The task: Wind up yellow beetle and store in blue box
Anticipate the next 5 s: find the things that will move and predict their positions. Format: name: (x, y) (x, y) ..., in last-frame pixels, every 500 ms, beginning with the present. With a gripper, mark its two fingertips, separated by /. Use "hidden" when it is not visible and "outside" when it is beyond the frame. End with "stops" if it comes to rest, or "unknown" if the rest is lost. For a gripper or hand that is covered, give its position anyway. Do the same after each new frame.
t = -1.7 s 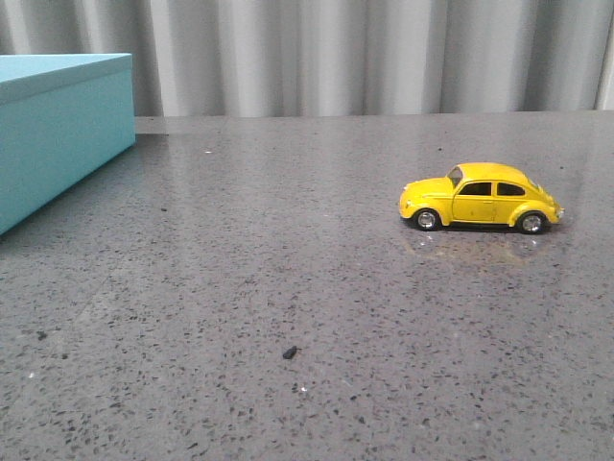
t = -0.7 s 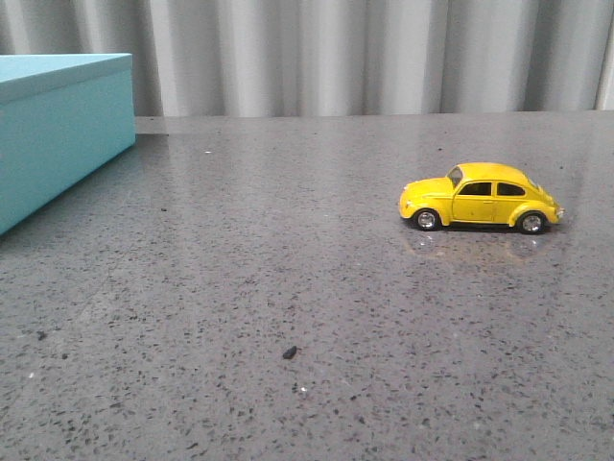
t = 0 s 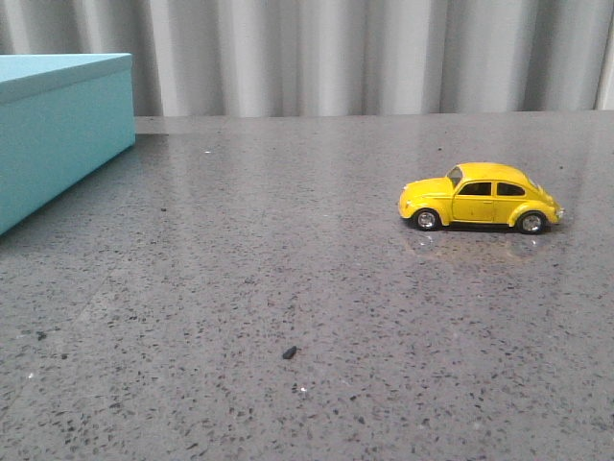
robot's right gripper: outside outside outside outside outside outside outside outside (546, 44)/(546, 44) (461, 111)/(461, 111) (458, 145)/(458, 145)

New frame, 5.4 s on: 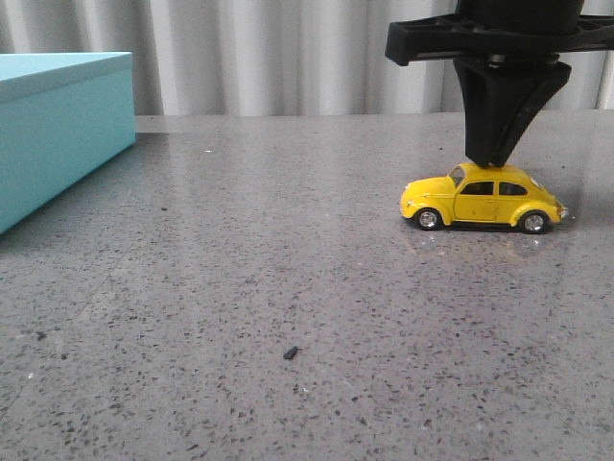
yellow toy beetle car: (483, 199) (474, 198) (501, 199) (543, 199) (598, 200) (590, 198) (349, 198) (142, 198) (105, 198) stops
robot's right gripper: (459, 154)/(459, 154) (457, 156)/(457, 156) (481, 159)/(481, 159) (521, 174)/(521, 174) (587, 177)/(587, 177) (604, 140)/(604, 140) outside outside outside outside outside

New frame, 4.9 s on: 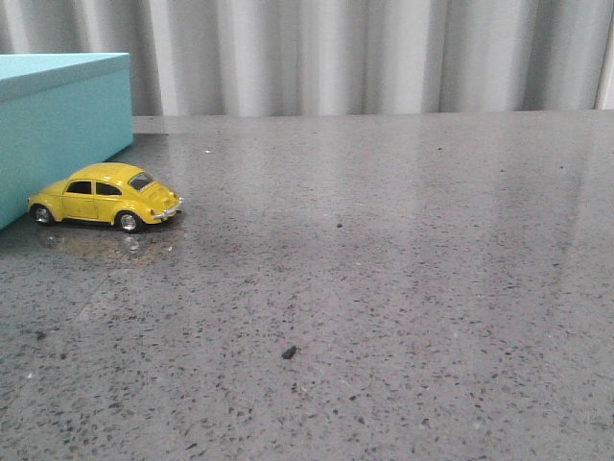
yellow toy beetle car: (105, 198) (105, 198) (105, 198) (105, 198) (106, 197) (109, 196) (105, 198) (104, 198) (137, 62) hidden hidden
robot's left gripper: outside outside/(97, 14) (109, 84)/(100, 107) (124, 125)/(103, 158) (130, 165)/(109, 198) (144, 165)/(125, 199) (137, 189)/(117, 221) (134, 189)/(118, 213) (162, 68)/(152, 87) outside outside

